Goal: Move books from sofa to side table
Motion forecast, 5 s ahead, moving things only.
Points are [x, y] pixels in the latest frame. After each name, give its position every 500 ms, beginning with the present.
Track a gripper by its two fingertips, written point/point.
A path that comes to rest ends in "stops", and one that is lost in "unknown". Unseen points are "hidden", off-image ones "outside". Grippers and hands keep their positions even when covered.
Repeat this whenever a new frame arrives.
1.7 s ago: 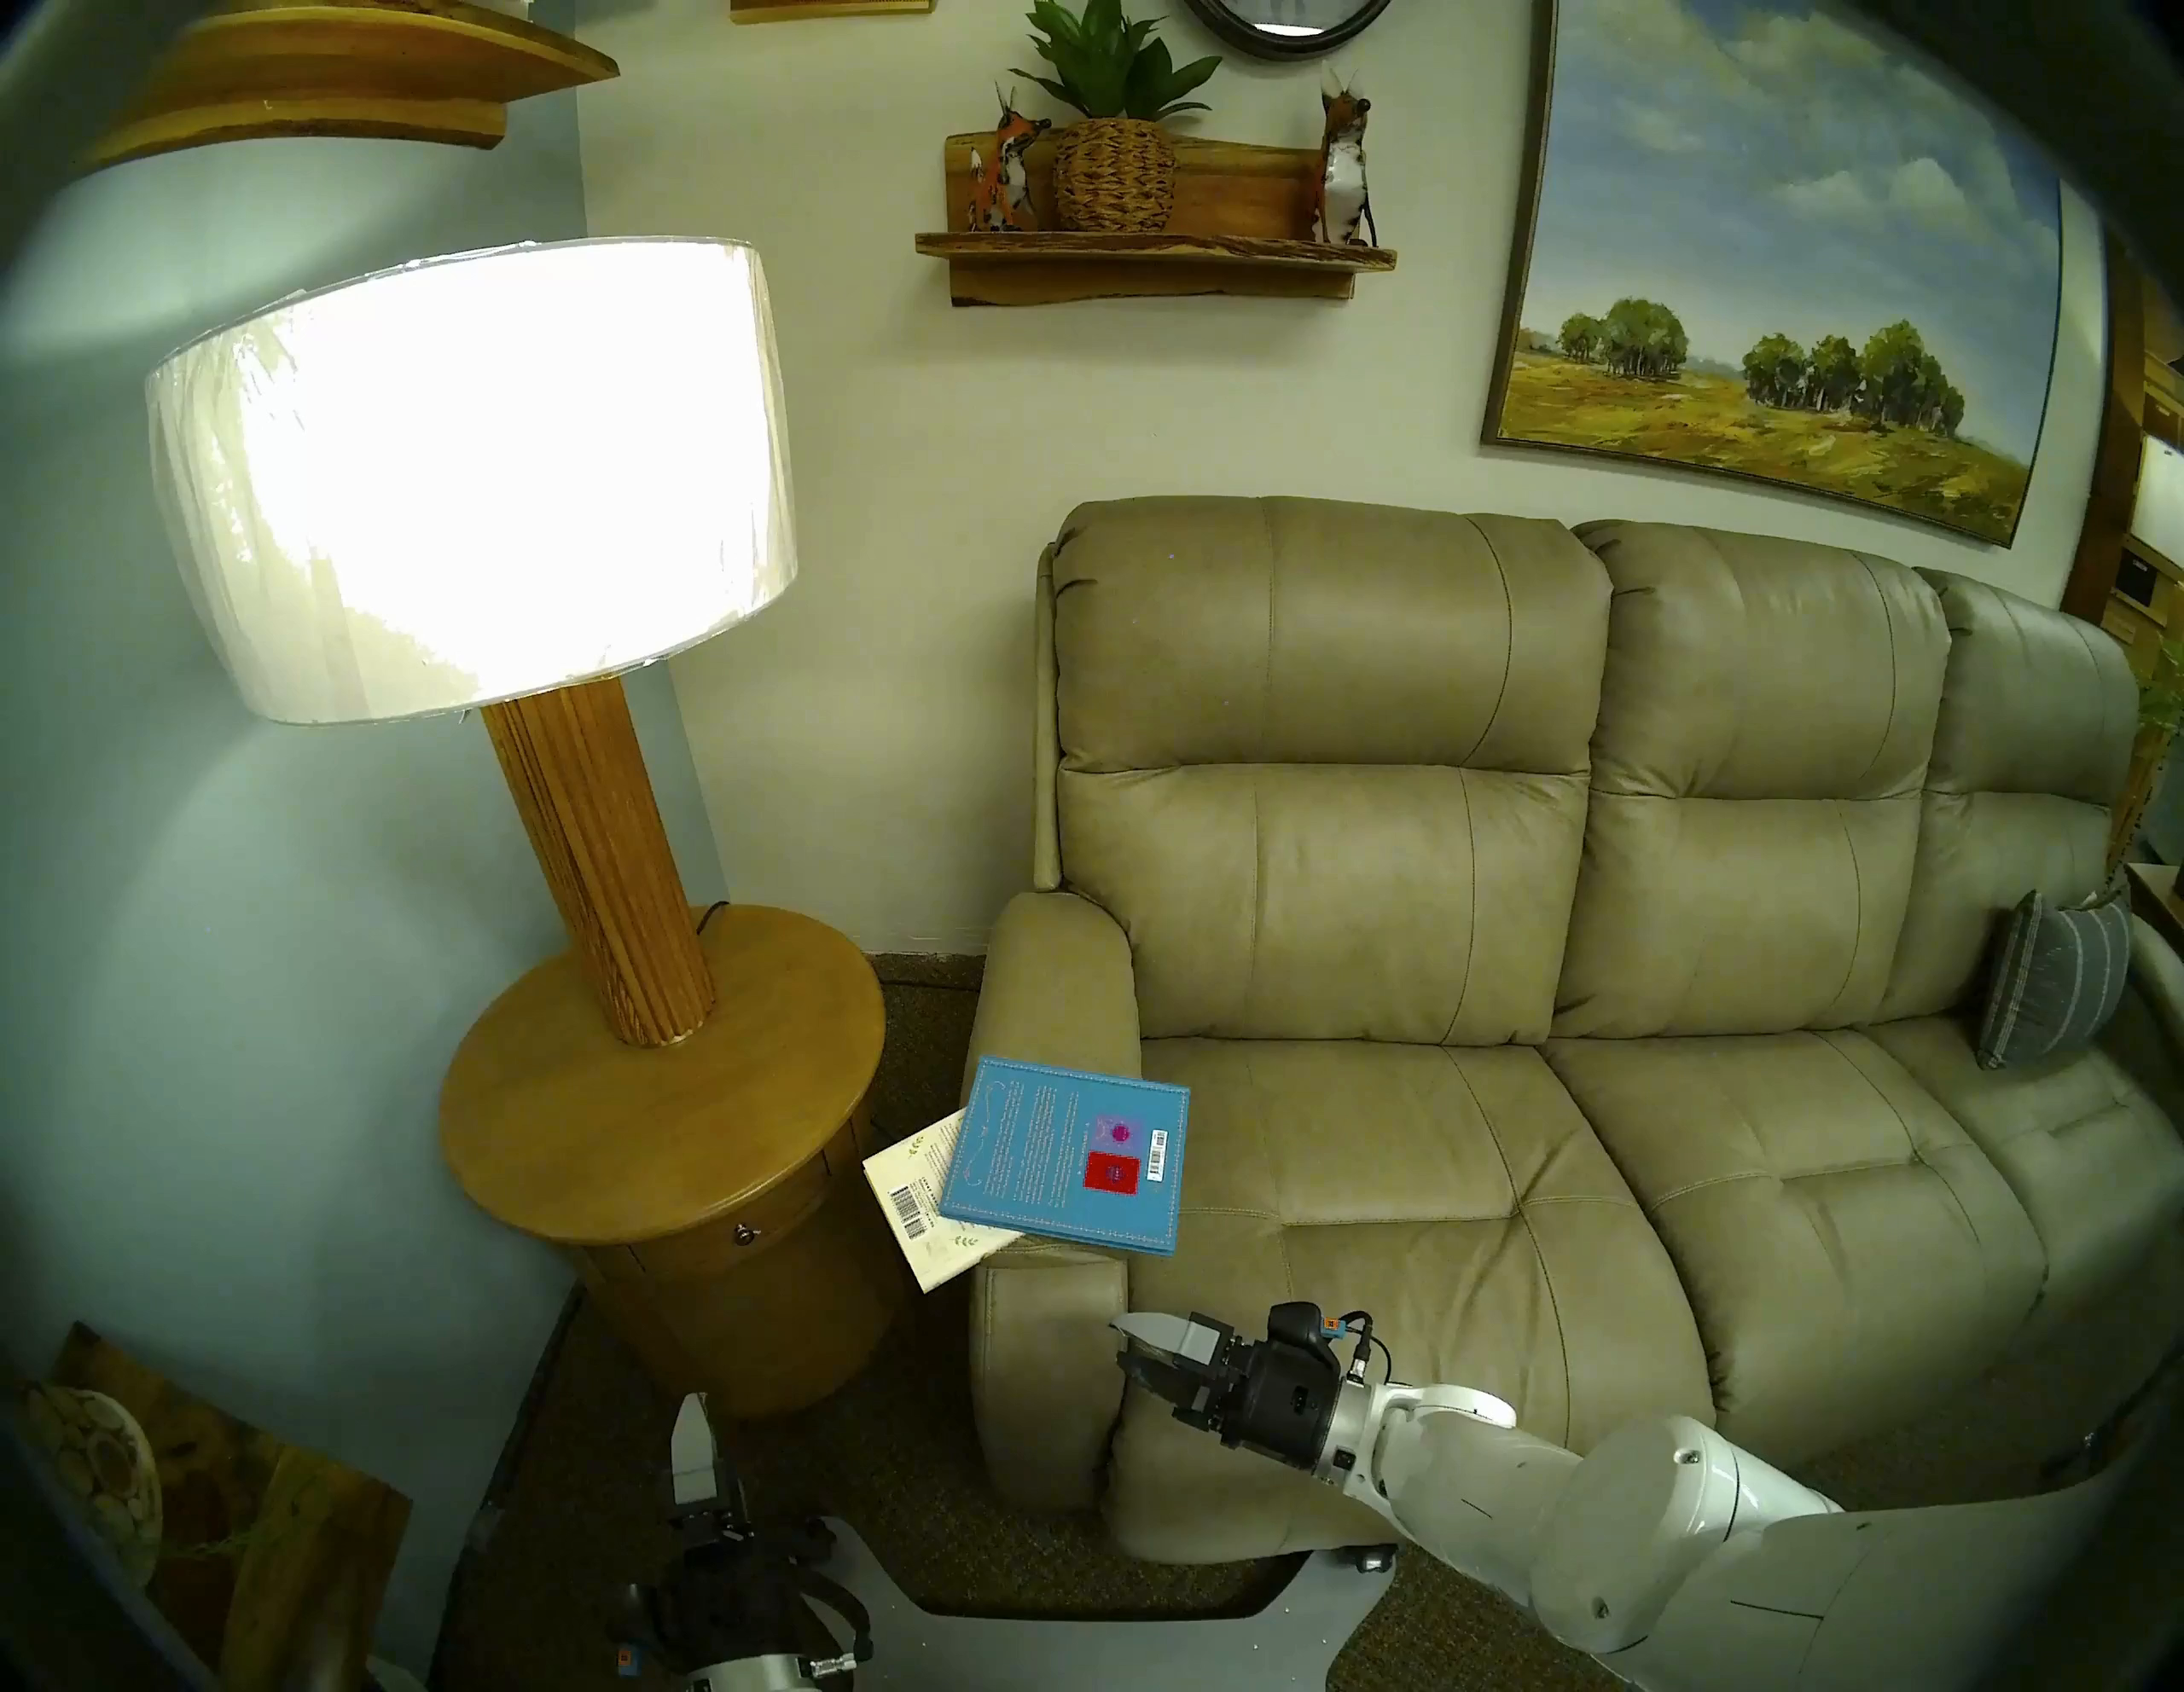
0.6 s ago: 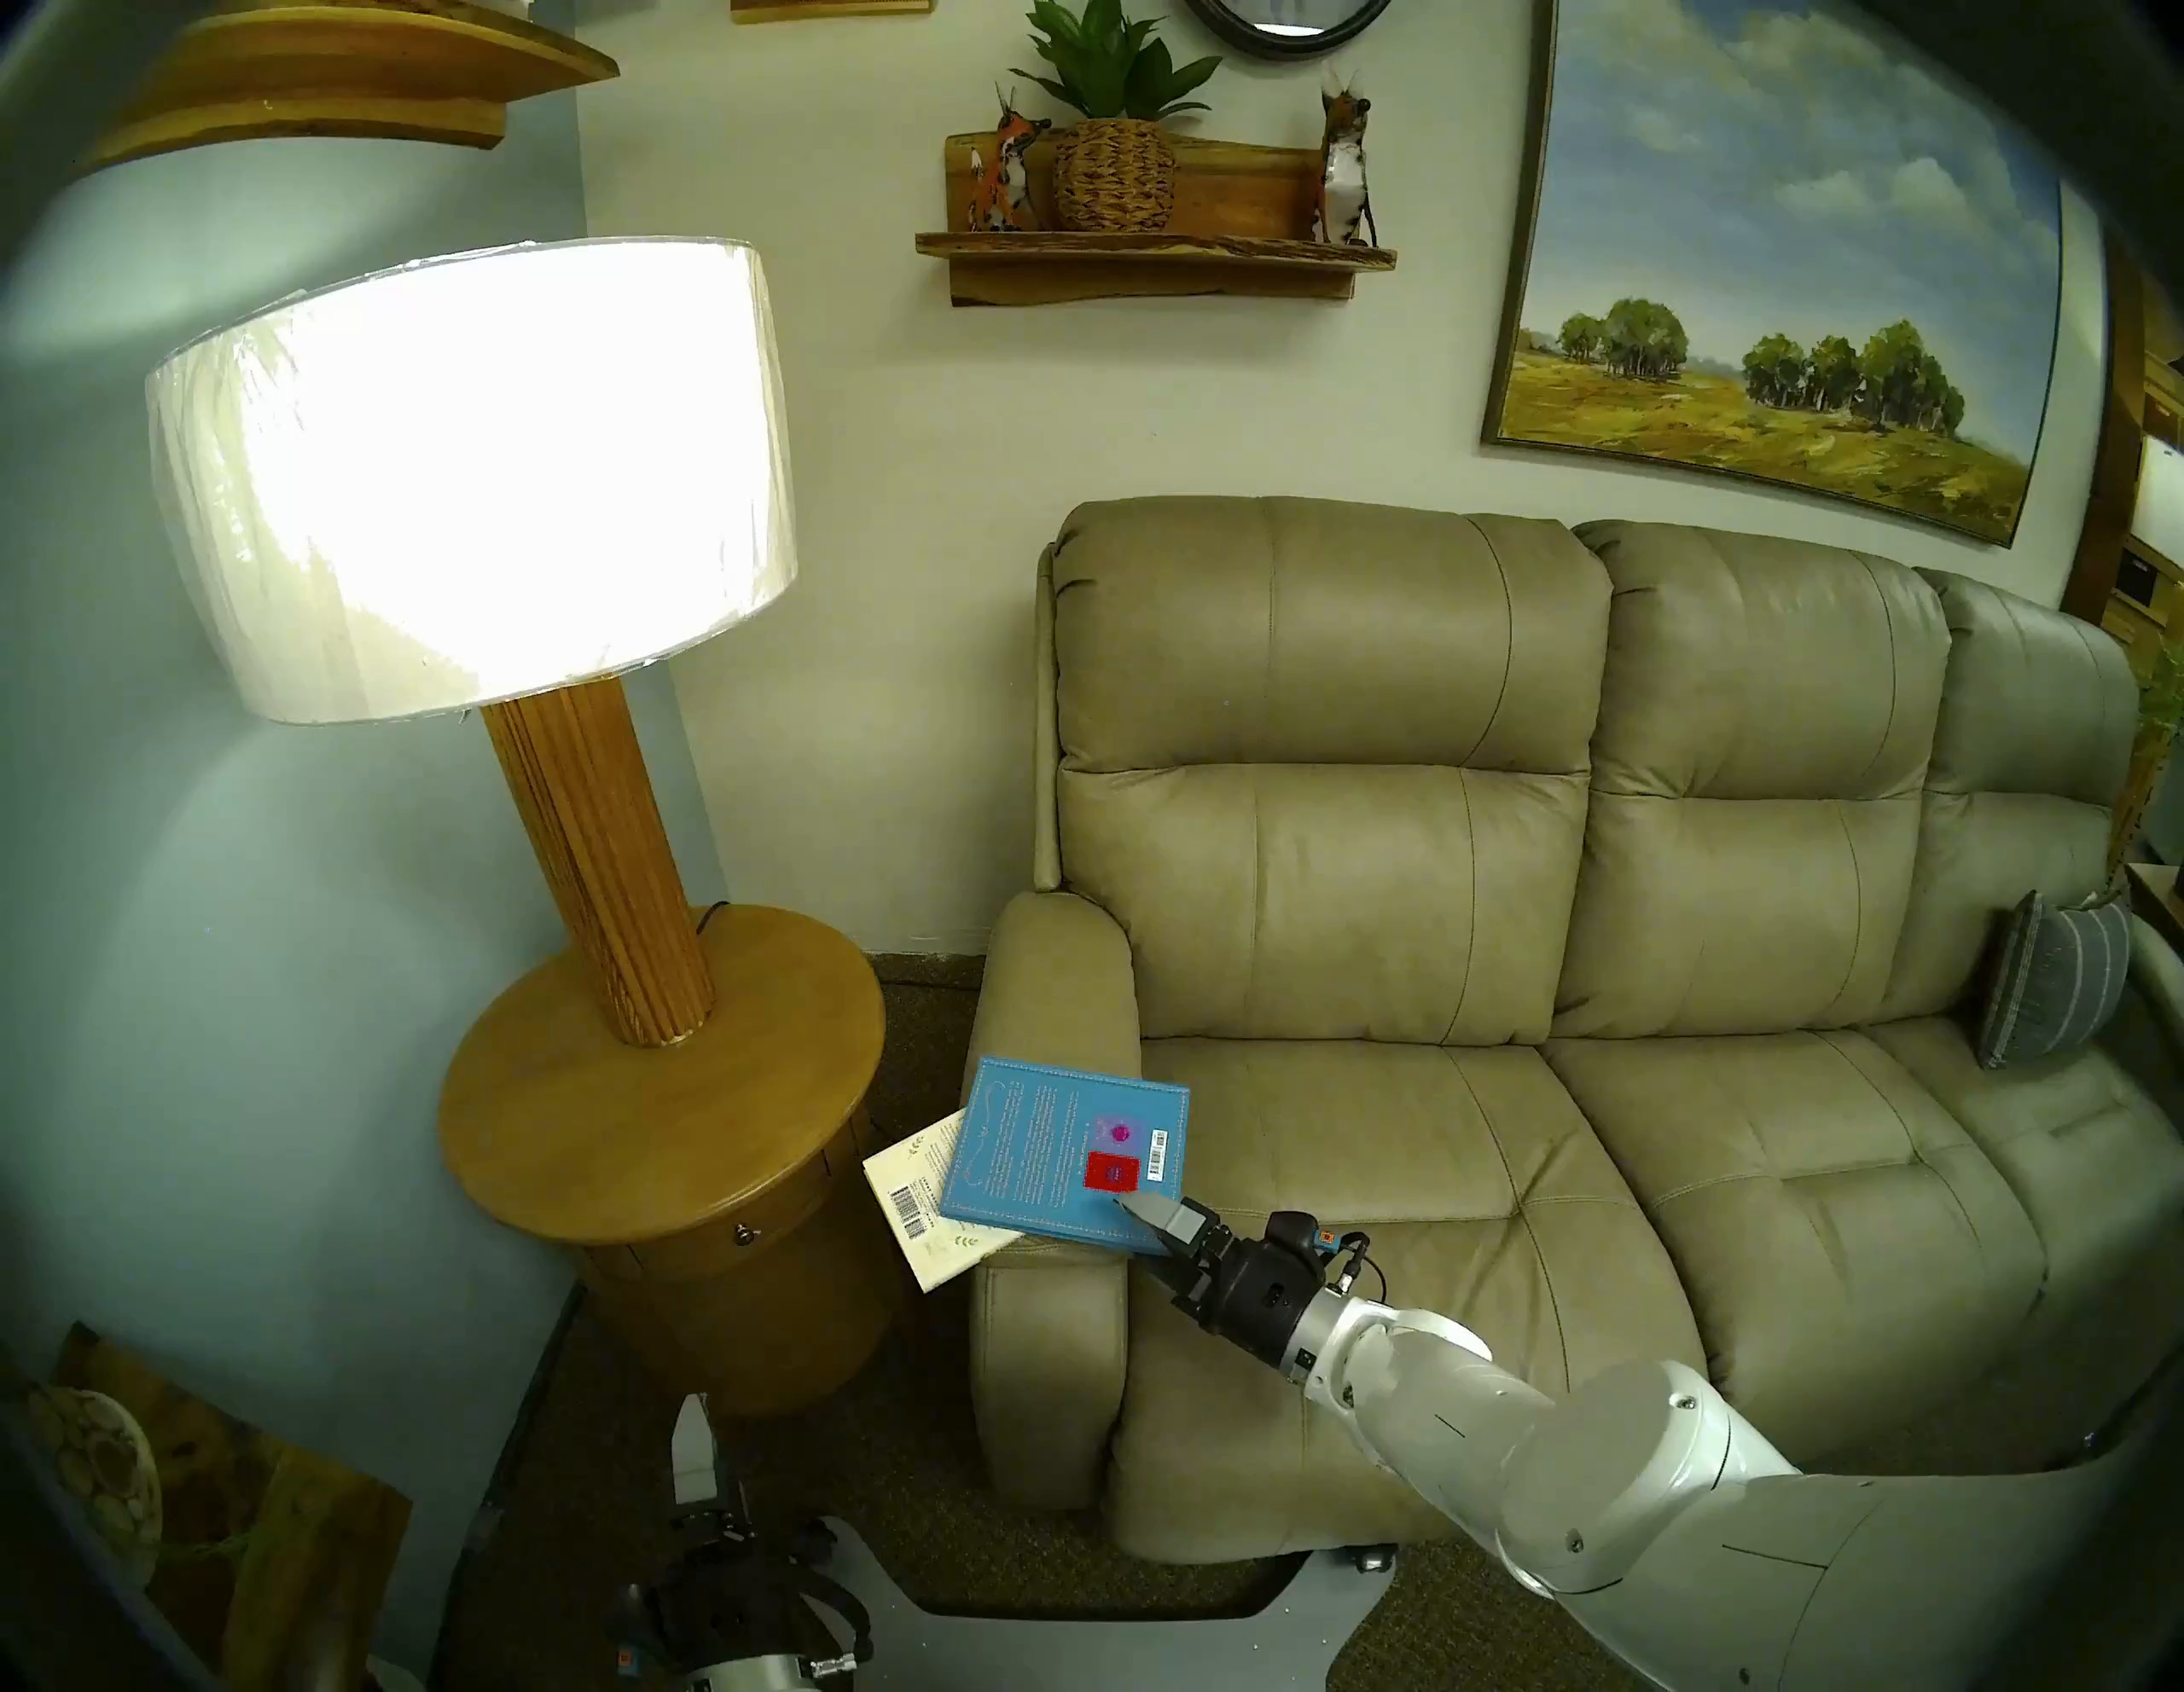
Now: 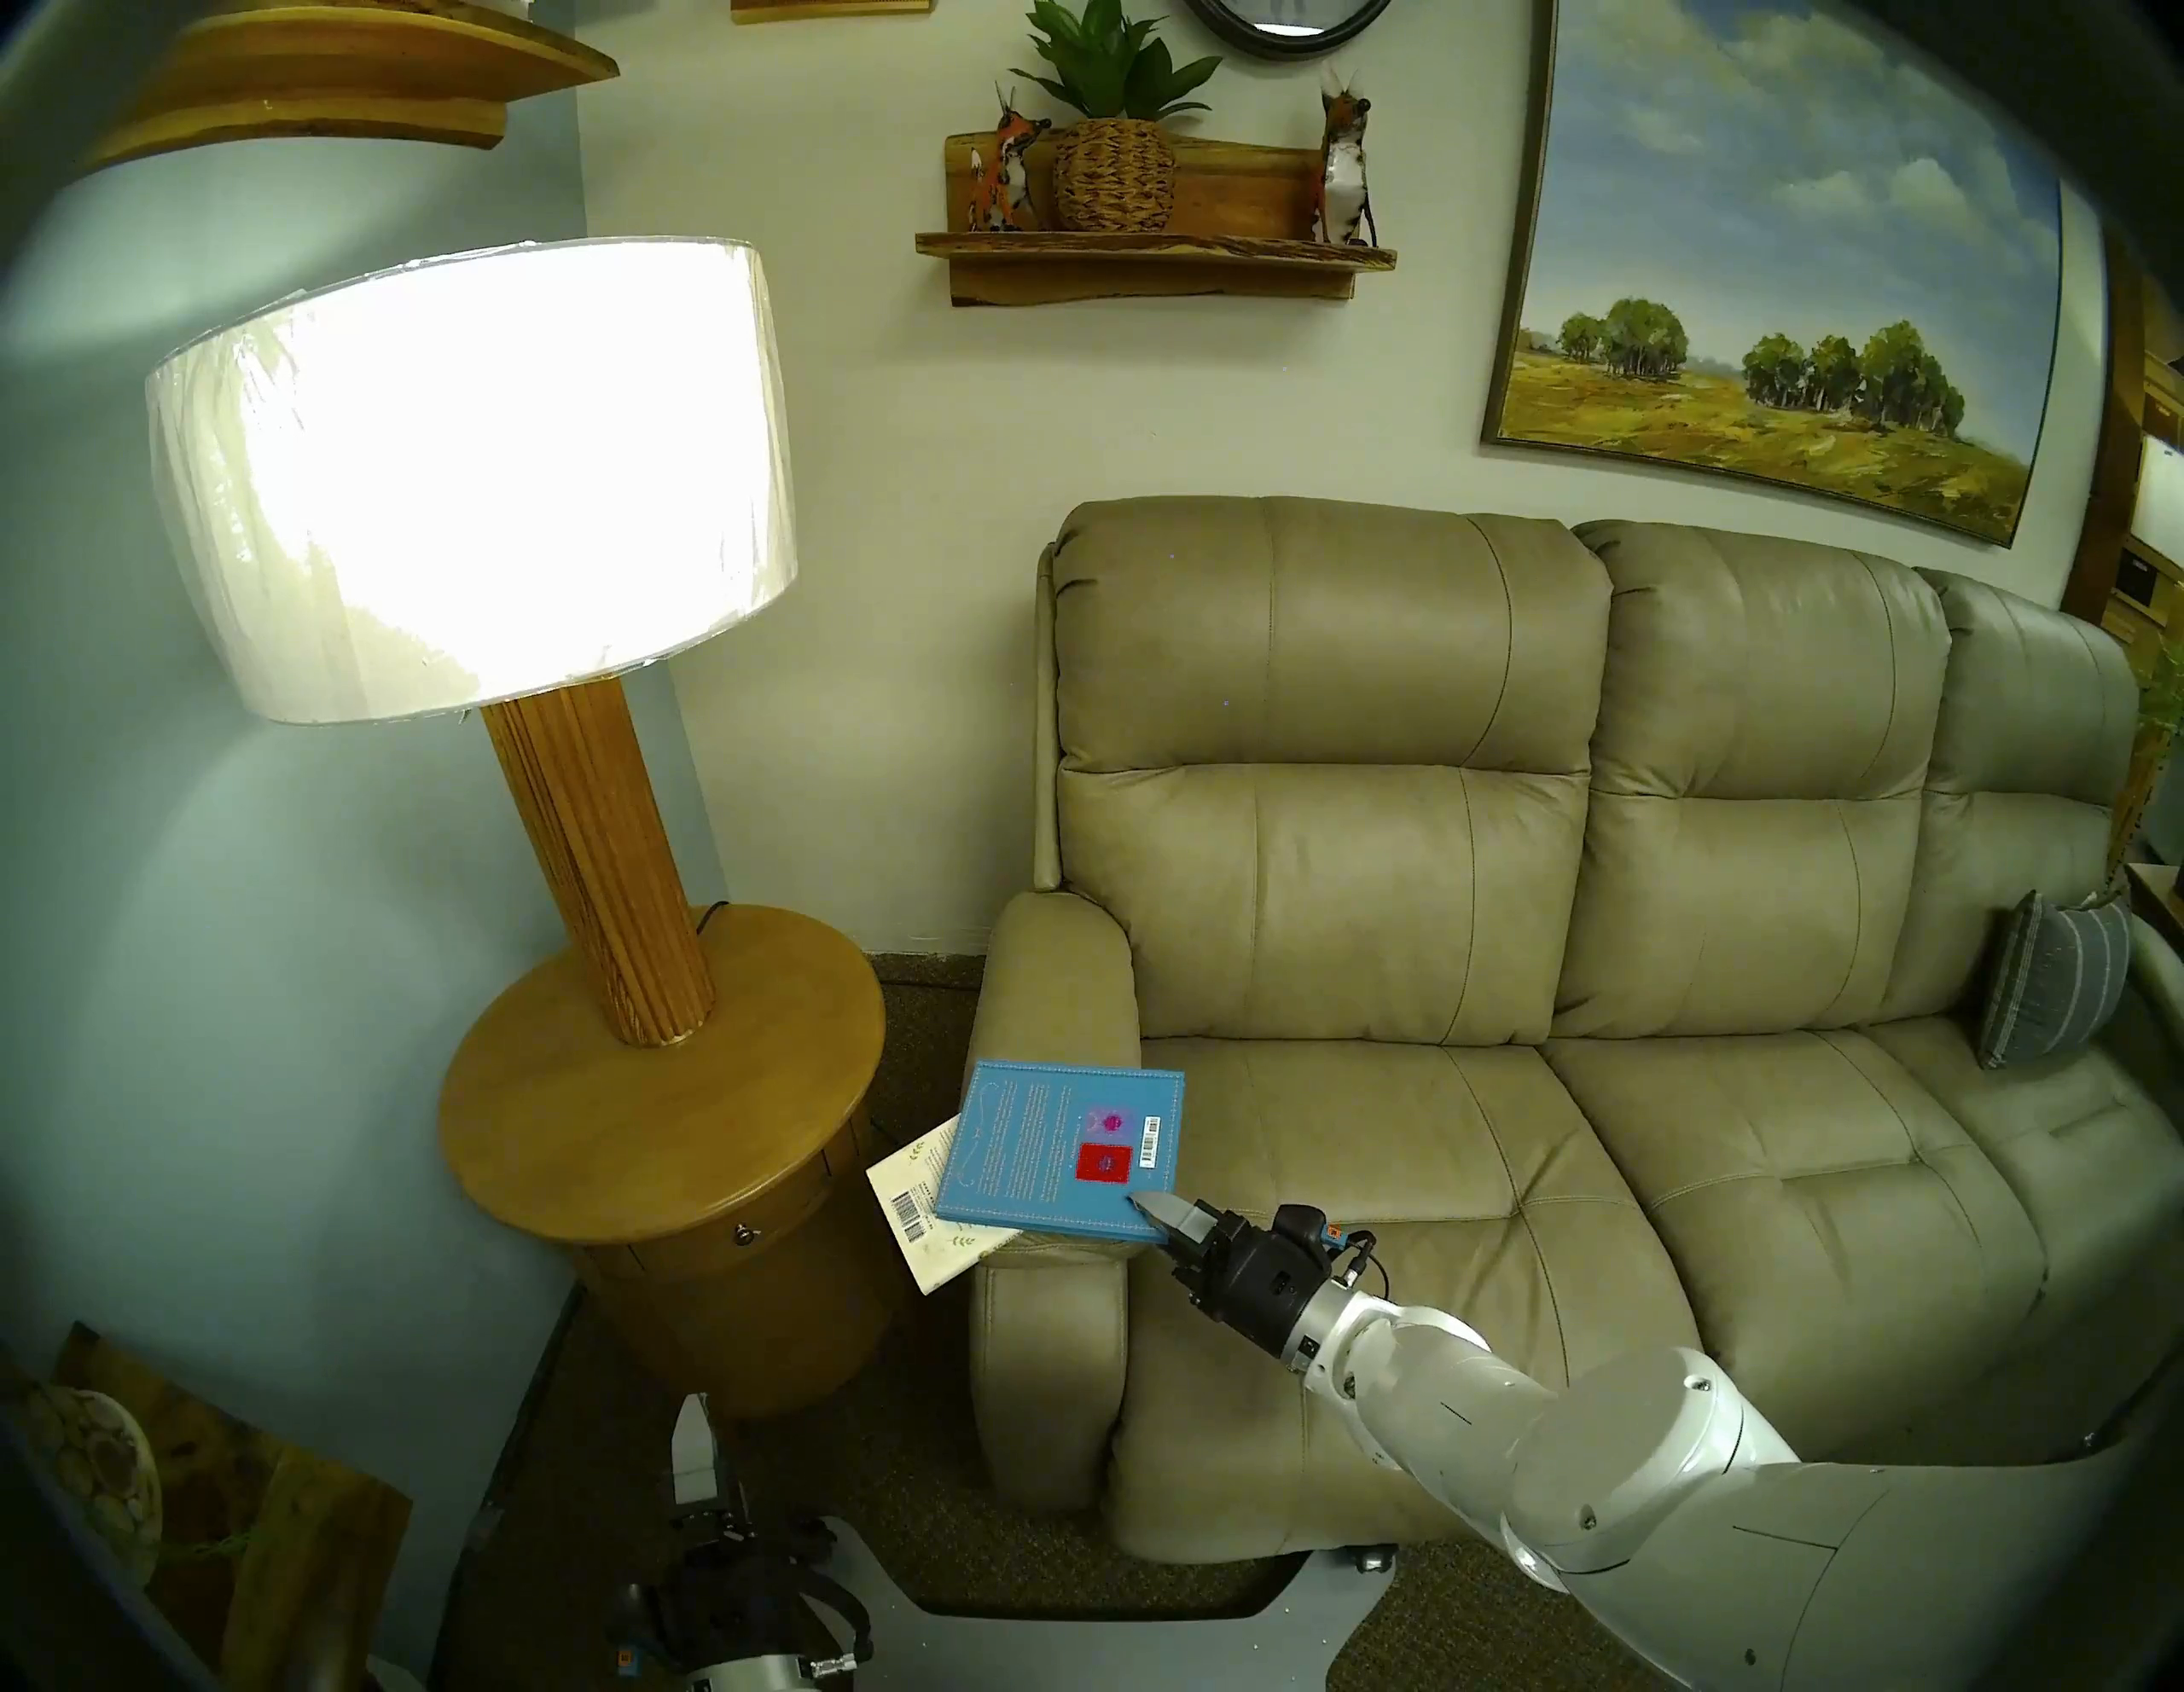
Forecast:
blue book: [1065, 1150] [1066, 1144] [1068, 1139] [995, 1181] [922, 1222] [835, 1242] [717, 1190] [705, 1182] [723, 1160] stops
robot's left gripper: [707, 1429]/[681, 1390] [707, 1429]/[681, 1390] [707, 1429]/[681, 1390] [713, 1428]/[687, 1388] [770, 1381]/[742, 1342] [742, 1297]/[735, 1288] [629, 1231]/[620, 1220] [622, 1239]/[613, 1226] [664, 1205]/[642, 1180] [684, 1241]/[615, 1186] [667, 1243]/[590, 1197]
robot's right gripper: [1131, 1208]/[1129, 1191] [1169, 1191]/[1169, 1185] [1145, 1199]/[1147, 1193] [1061, 1251]/[1062, 1246] [983, 1298]/[983, 1294] [963, 1314]/[963, 1282] [1034, 1292]/[1040, 1260] [1099, 1309]/[1106, 1274] stops

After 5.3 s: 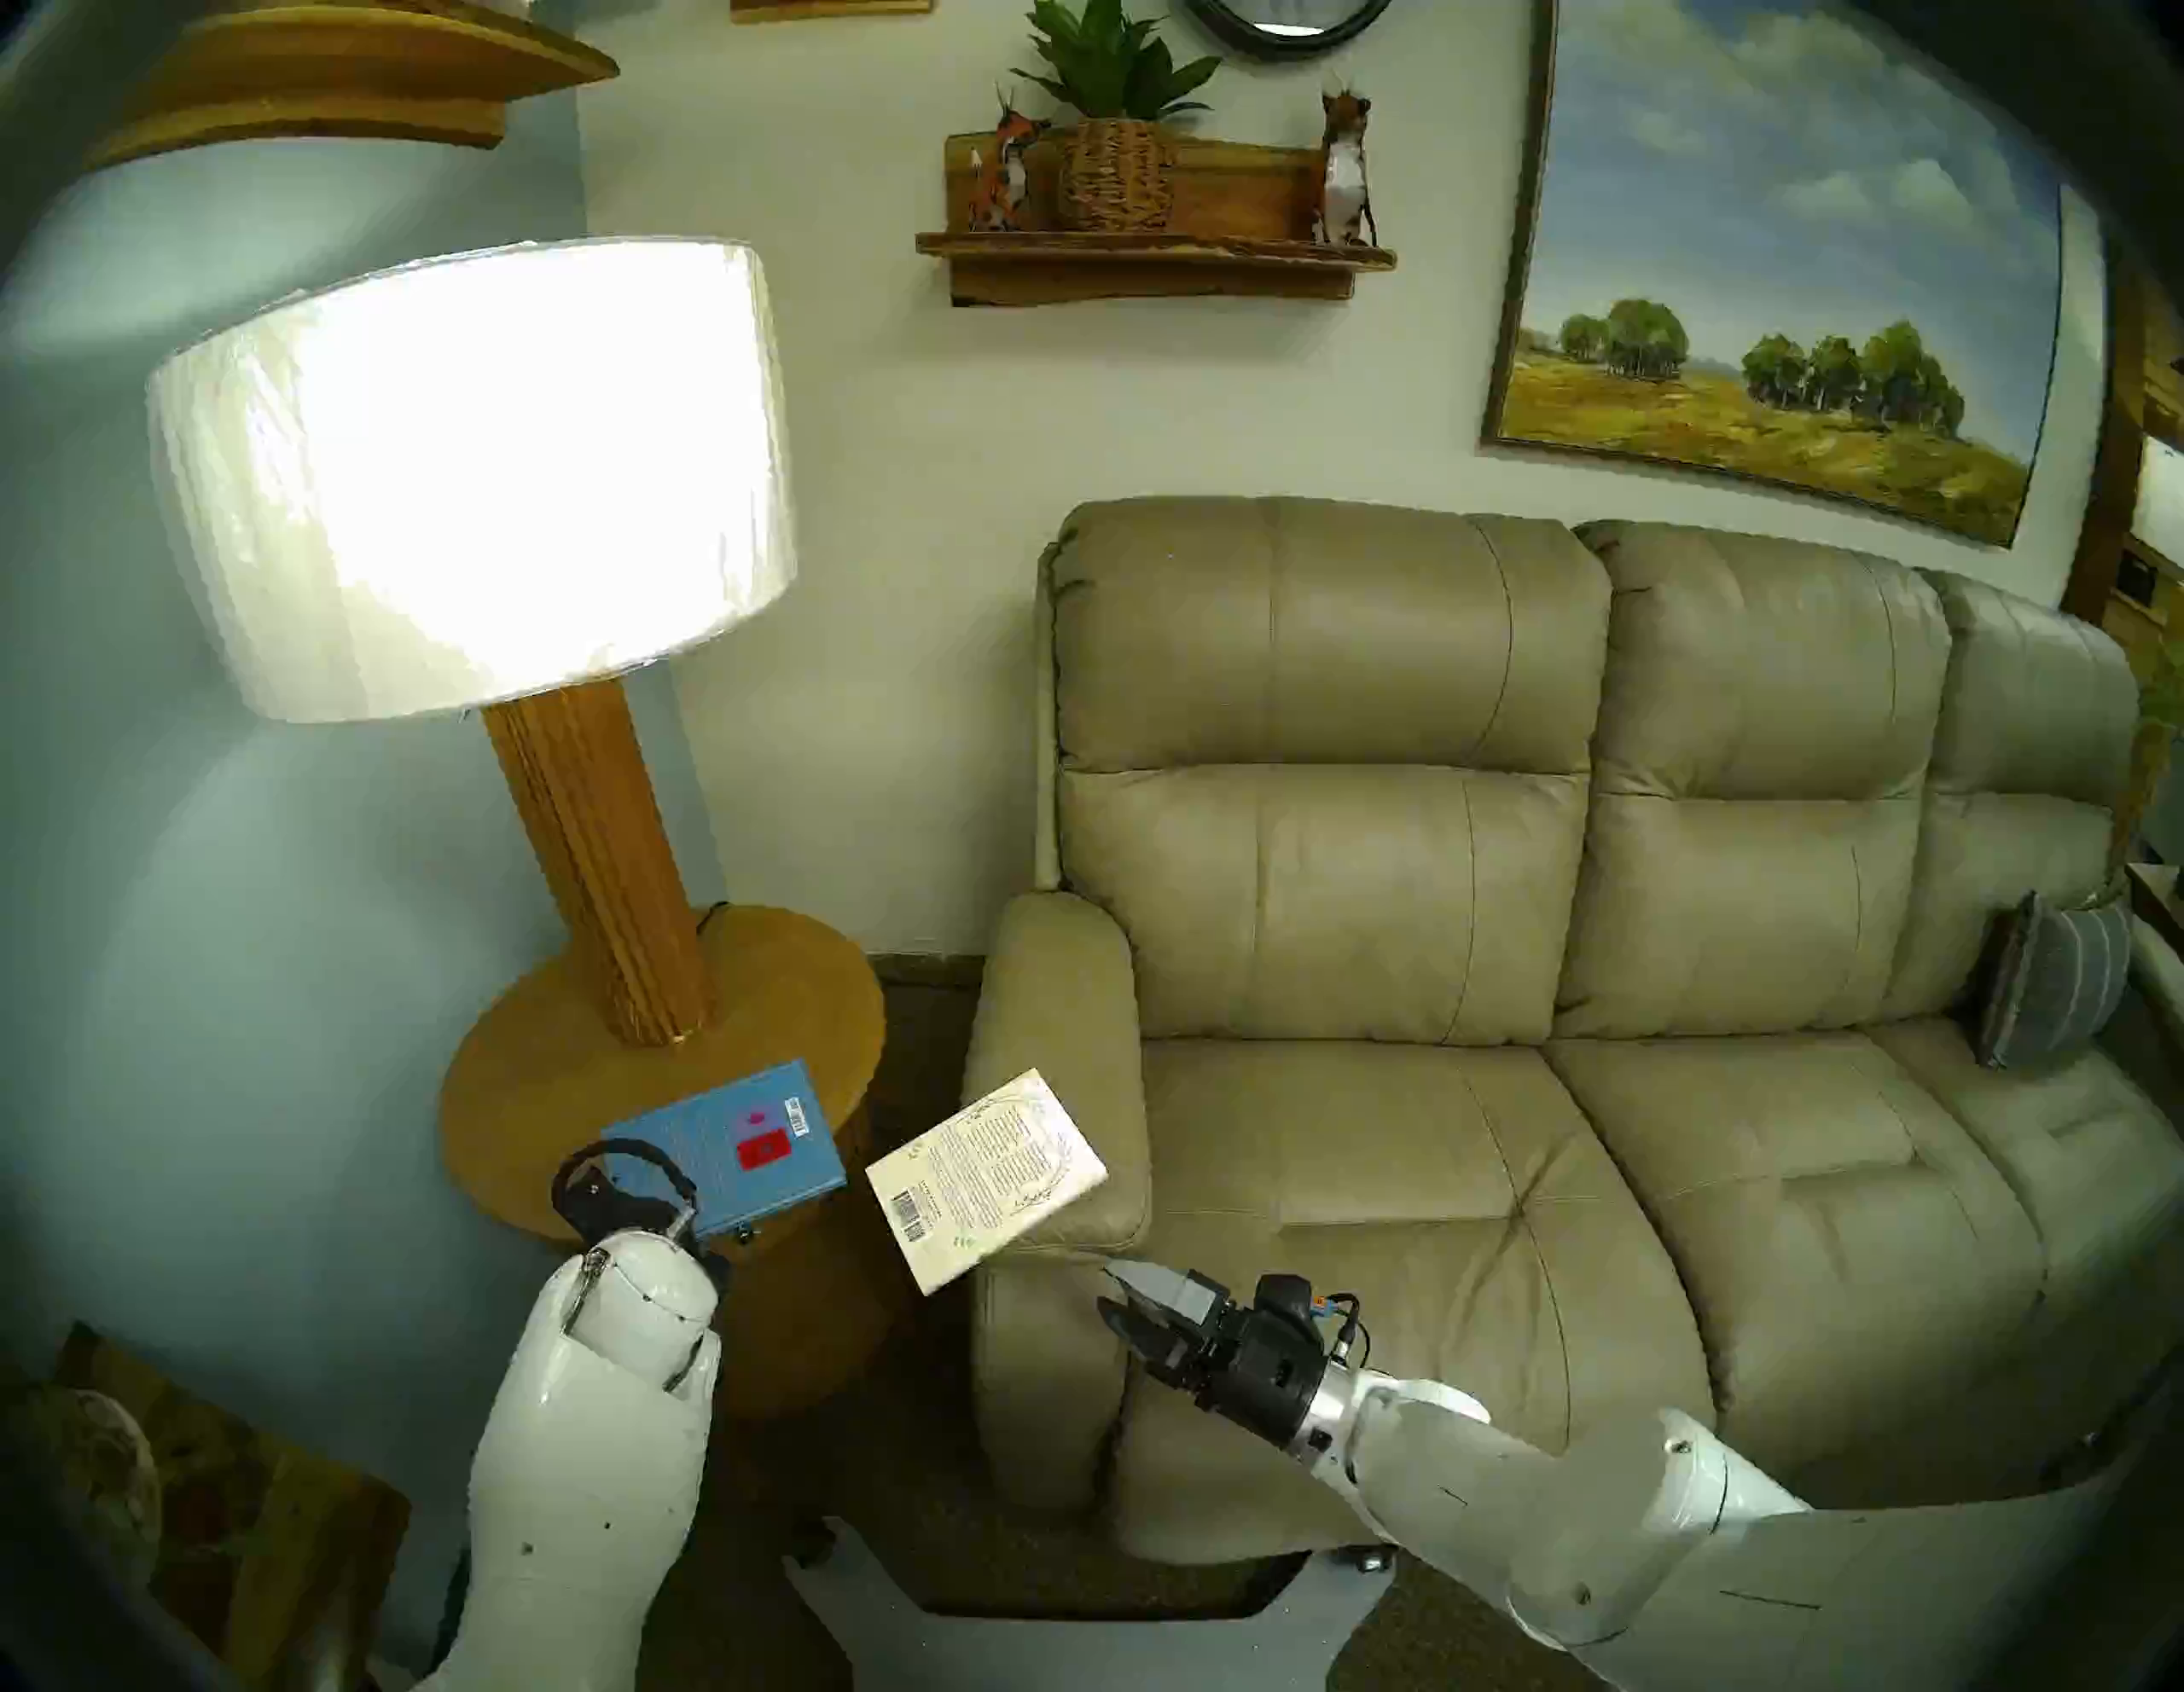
cream paperback book: [986, 1177] [986, 1177] [986, 1177] [986, 1177] [986, 1177] [986, 1177] [986, 1177] [979, 1167] [993, 1156] [874, 1177] [796, 1165]
robot's left gripper: [686, 1229]/[613, 1181] [721, 1260]/[649, 1207] [764, 1301]/[714, 1233] [664, 1333]/[637, 1264] [613, 1350]/[592, 1289] [593, 1354]/[567, 1308] [572, 1352]/[540, 1312] [591, 1354]/[555, 1318] [618, 1384]/[579, 1351] [713, 1367]/[677, 1334] [770, 1295]/[741, 1261]
robot's right gripper: [1096, 1299]/[1104, 1264] [1079, 1296]/[1088, 1260] [1085, 1272]/[1092, 1238] [1068, 1229]/[1061, 1191] [1030, 1271]/[1013, 1227] [1012, 1251]/[989, 1205] [992, 1234]/[968, 1182] [979, 1208]/[976, 1202] [997, 1202]/[996, 1197] [894, 1229]/[893, 1226] [840, 1282]/[839, 1280]

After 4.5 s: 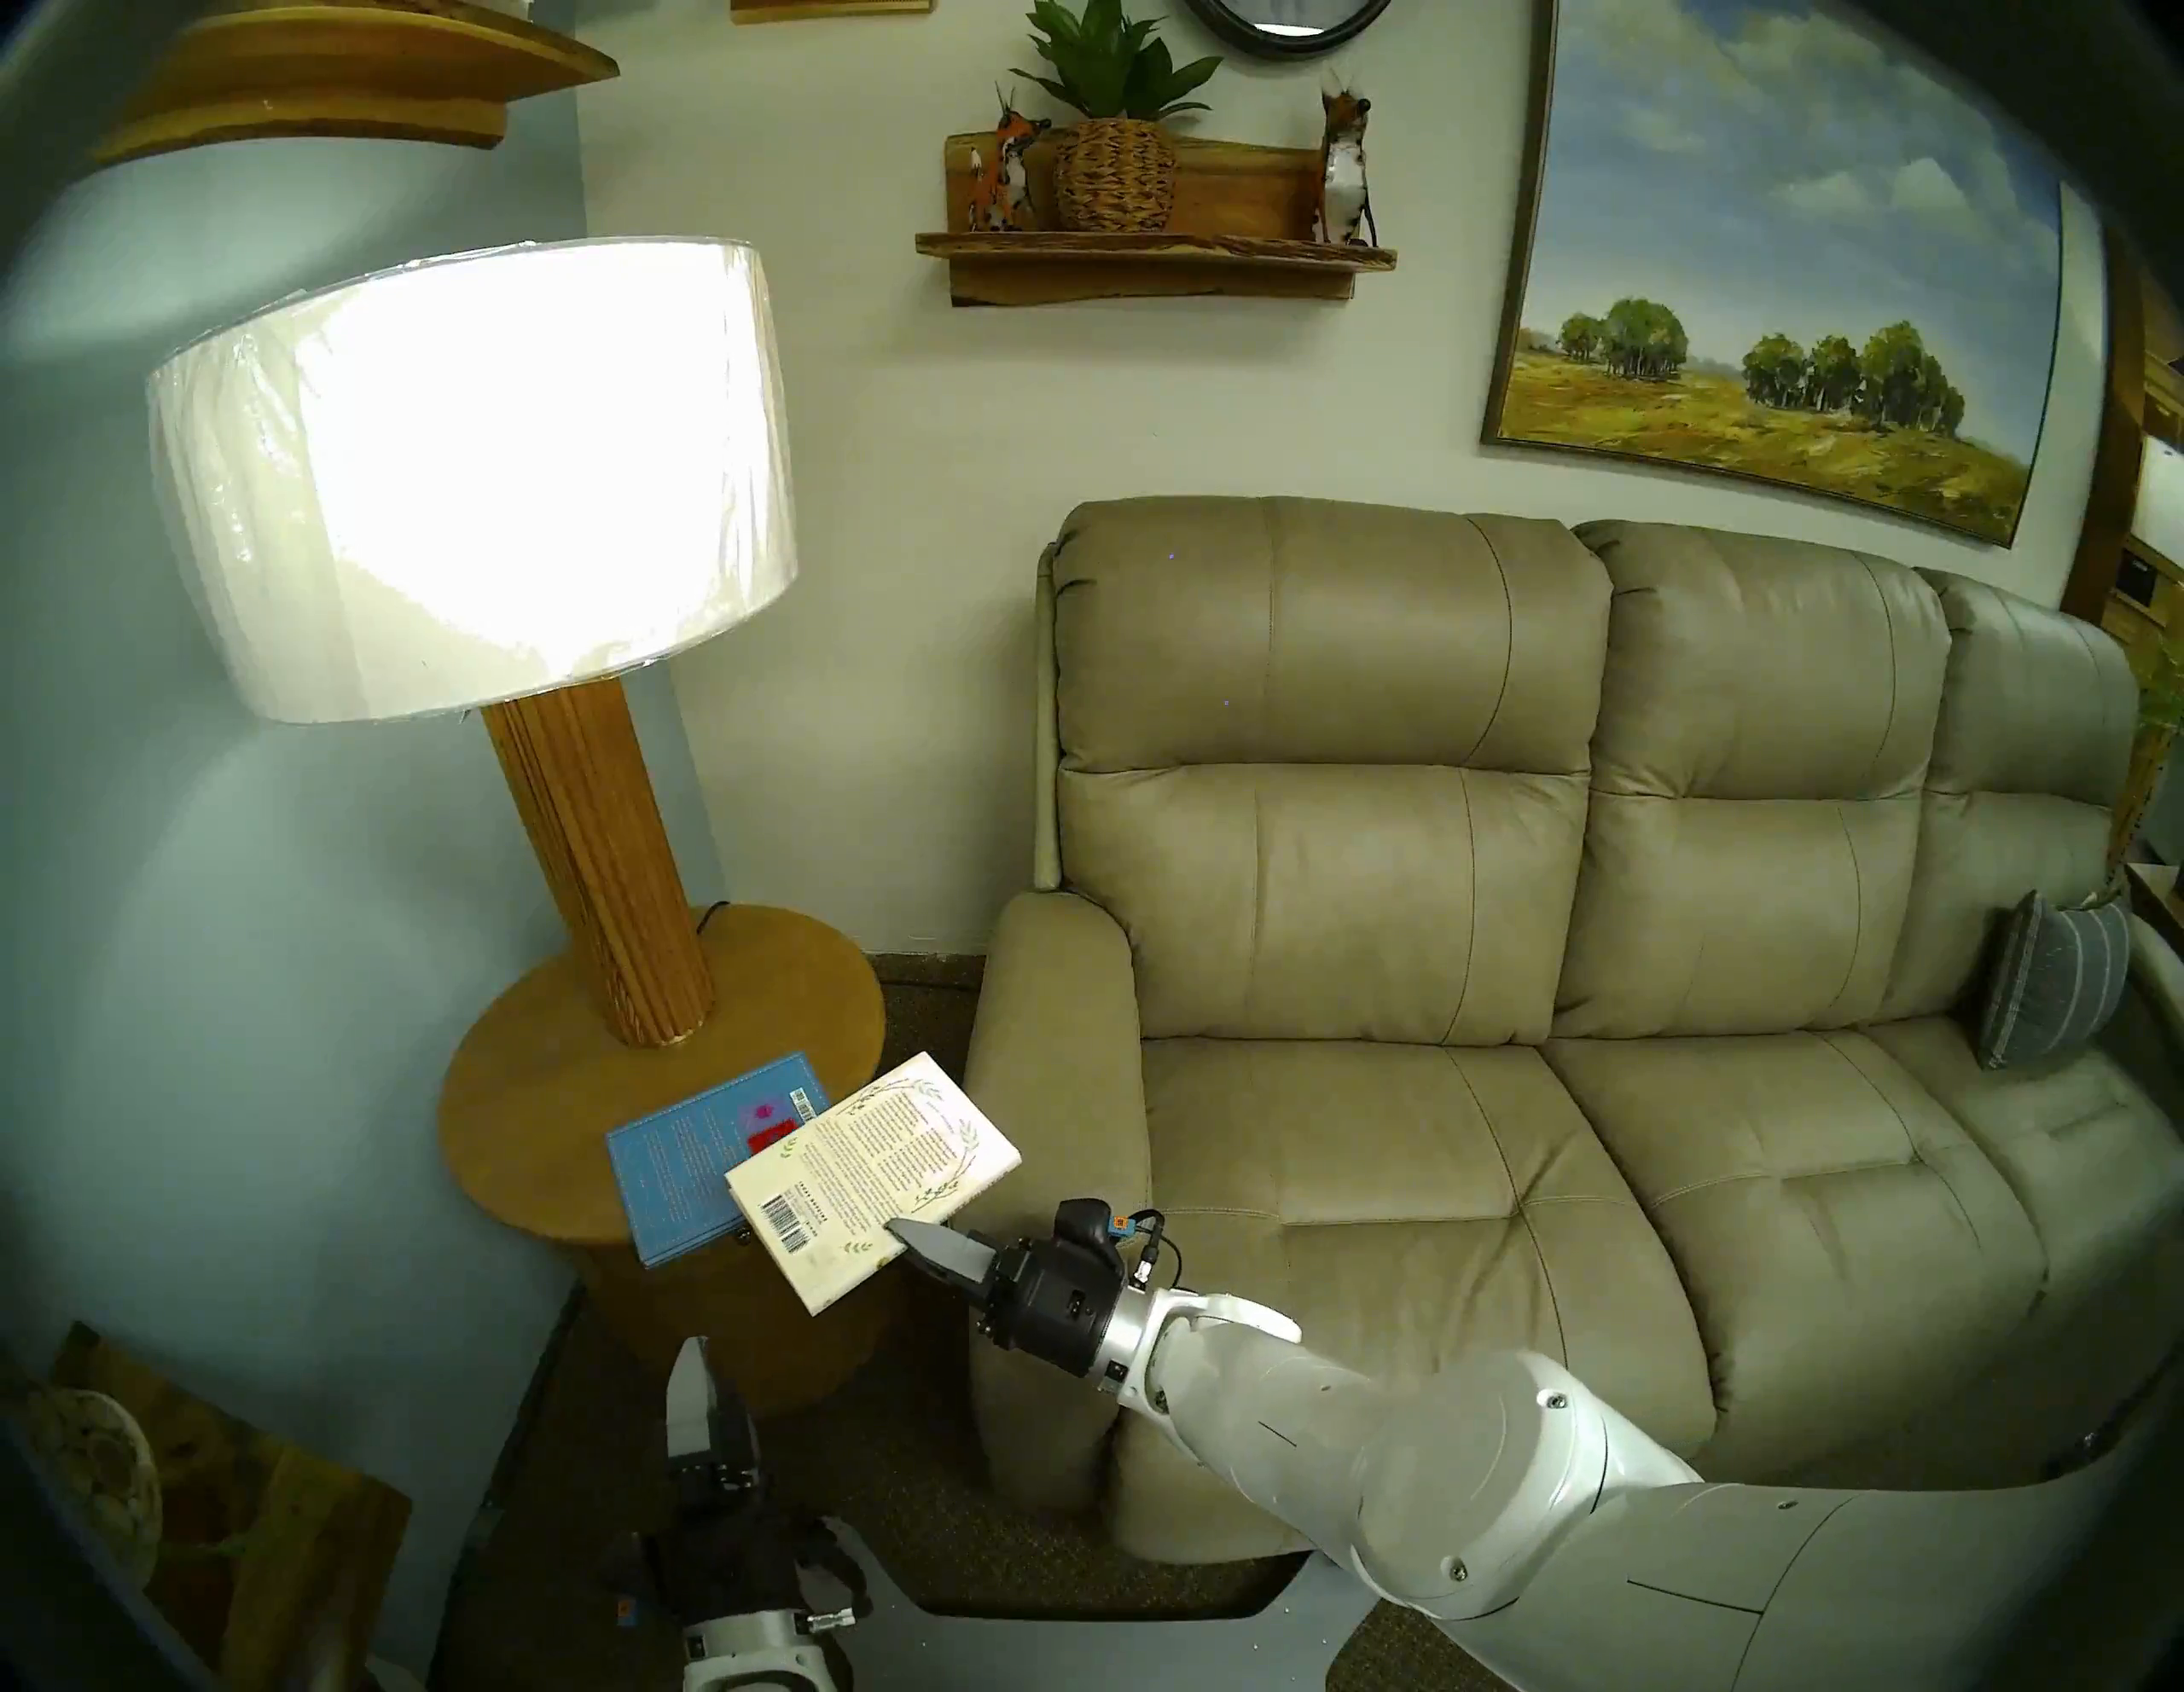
cream paperback book: [874, 1177] [796, 1165] [719, 1152] [711, 1158] [721, 1168] [723, 1167] [723, 1163] [727, 1157] [736, 1169] [731, 1167] [724, 1141]
robot's left gripper: [713, 1367]/[677, 1334] [770, 1295]/[741, 1261] [680, 1227]/[671, 1218] [612, 1159]/[599, 1147] [688, 1226]/[675, 1211] [737, 1199]/[676, 1138] [703, 1206]/[635, 1146] [713, 1177]/[641, 1120] [749, 1233]/[675, 1177] [711, 1253]/[637, 1200] [692, 1202]/[620, 1148]
robot's right gripper: [894, 1229]/[893, 1226] [840, 1282]/[839, 1280] [869, 1273]/[855, 1253] [959, 1266]/[948, 1244] [1018, 1293]/[1015, 1268] [1029, 1299]/[1028, 1273] stops

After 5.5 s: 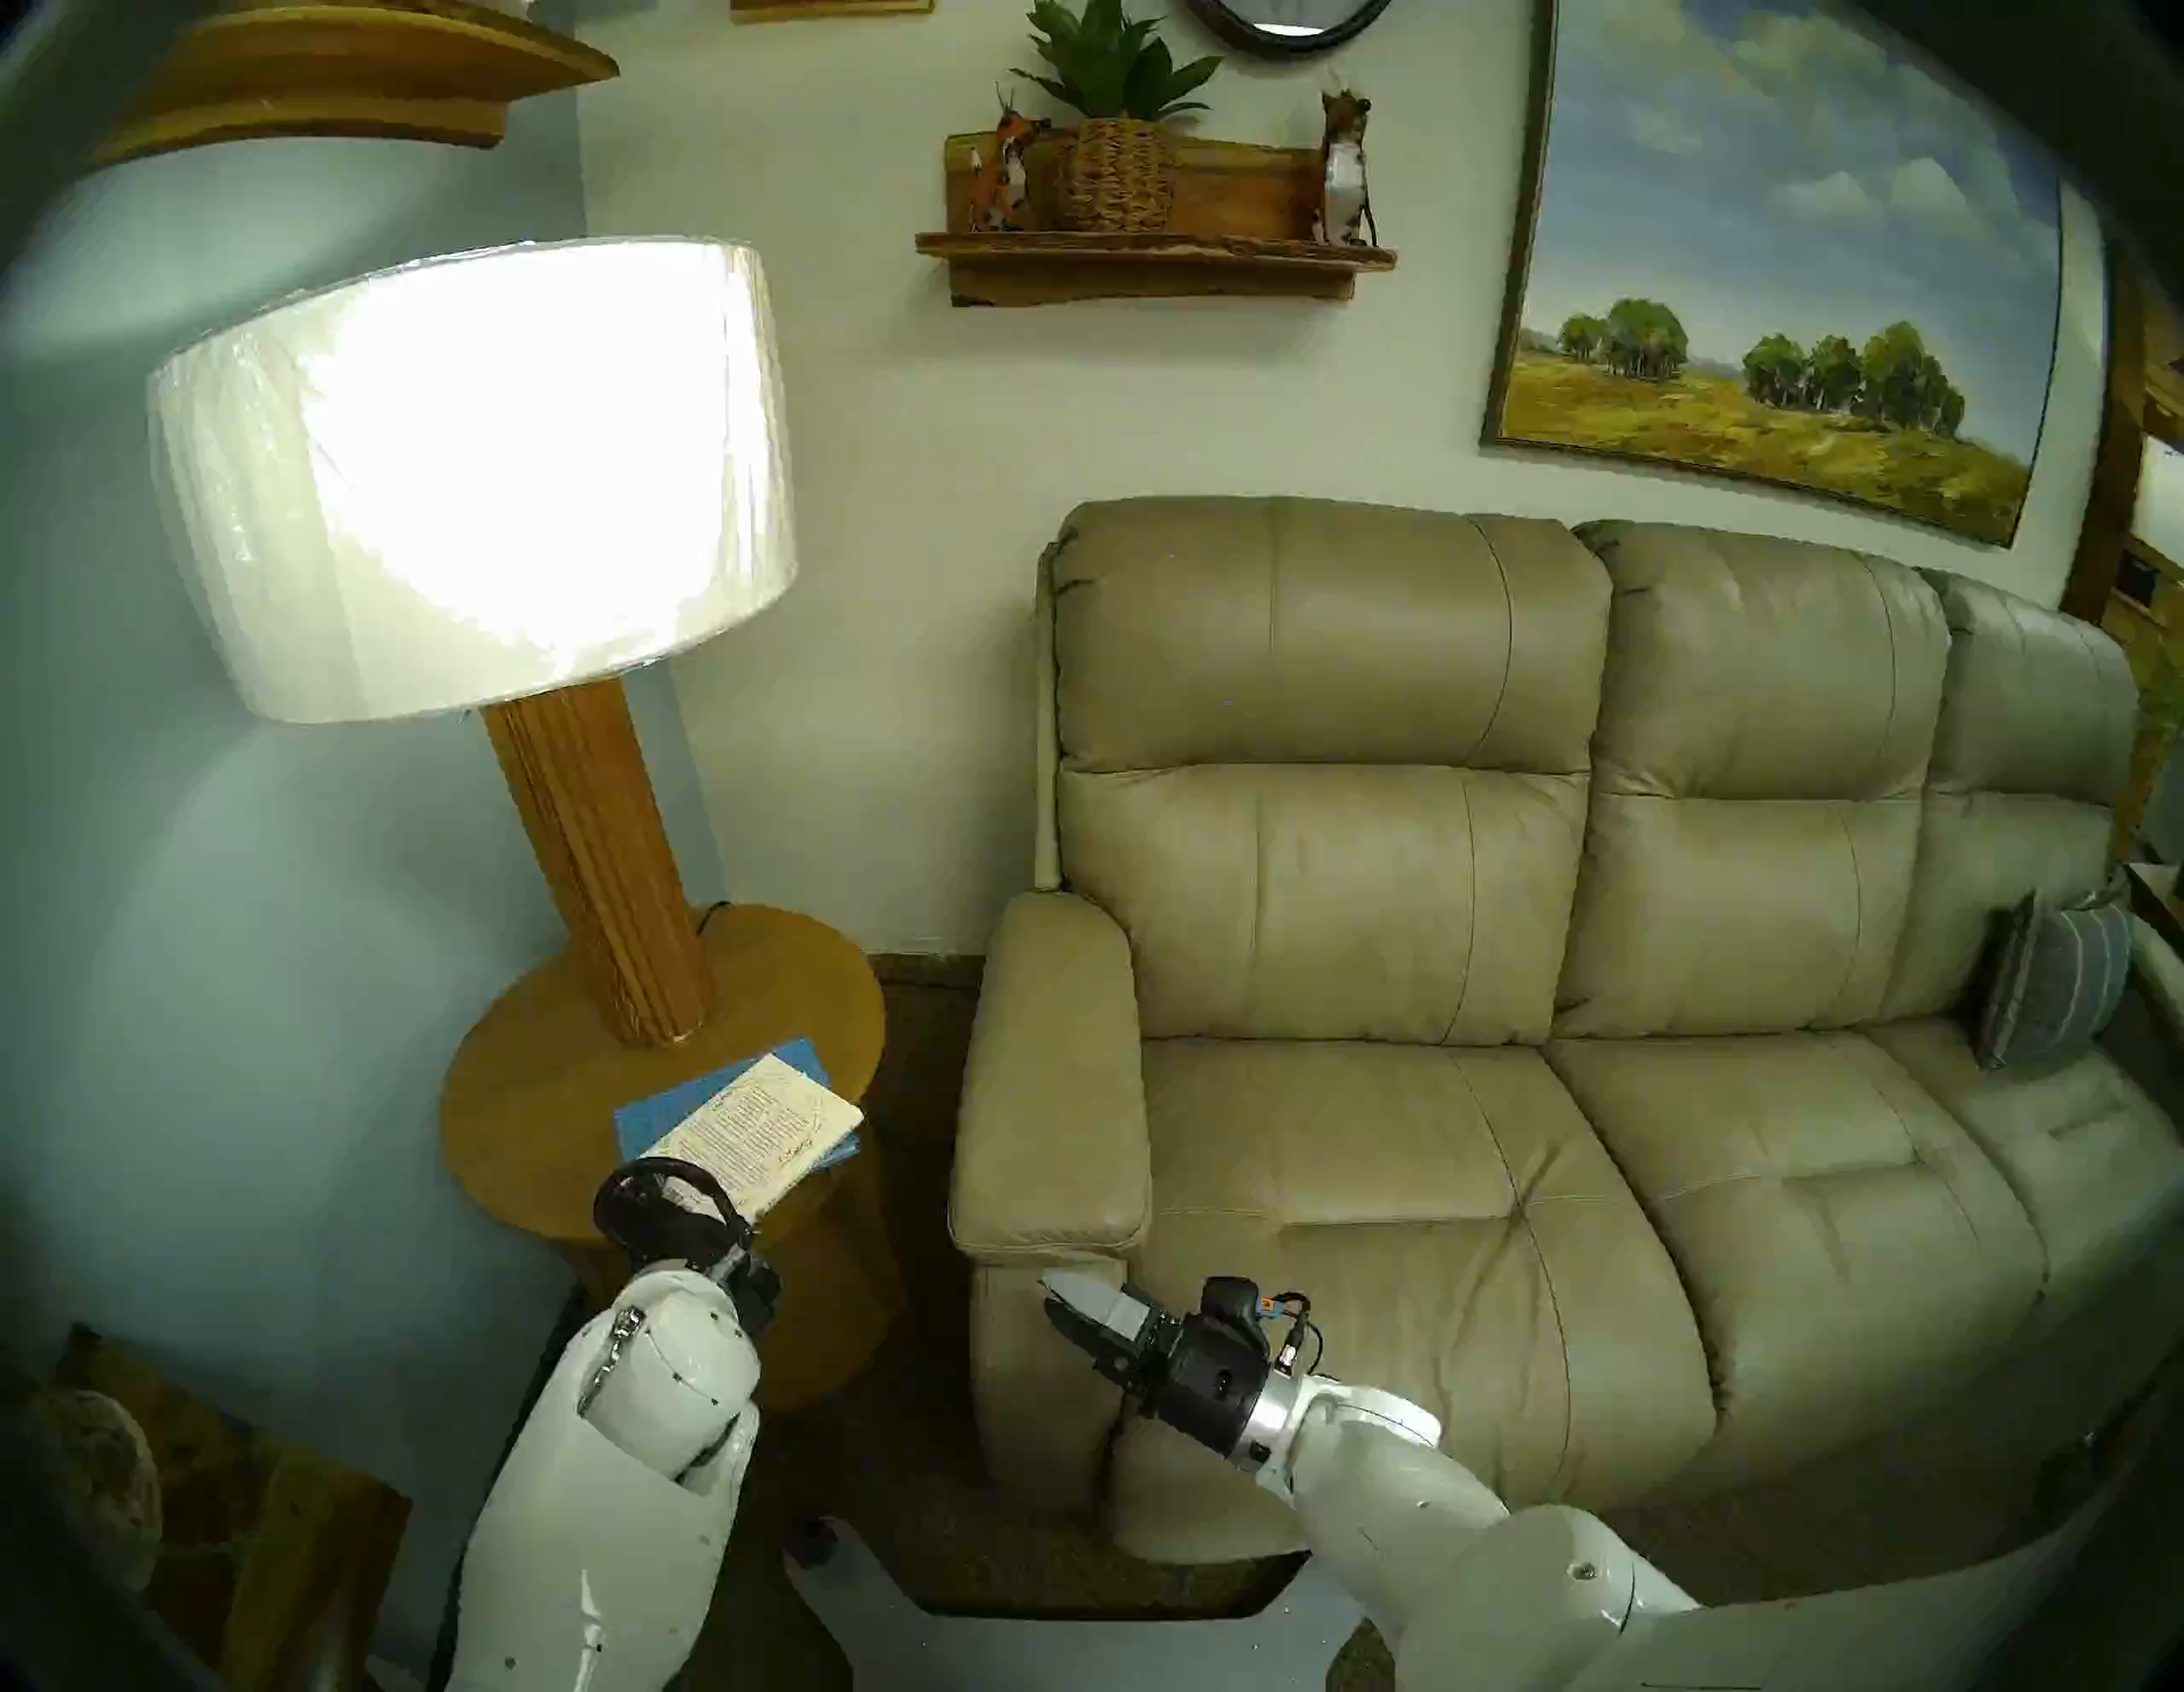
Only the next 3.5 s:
robot's left gripper: [739, 1228]/[665, 1172] [704, 1250]/[625, 1198] [644, 1237]/[564, 1185] [694, 1264]/[624, 1201] [733, 1355]/[691, 1285] [724, 1422]/[710, 1359] [690, 1404]/[687, 1352] [682, 1395]/[680, 1355]
robot's right gripper: [1043, 1302]/[1040, 1276] [1047, 1314]/[1044, 1288] [1049, 1309]/[1045, 1282] [1054, 1317]/[1050, 1288] [1082, 1299]/[1080, 1267] [1097, 1295]/[1090, 1258] stops

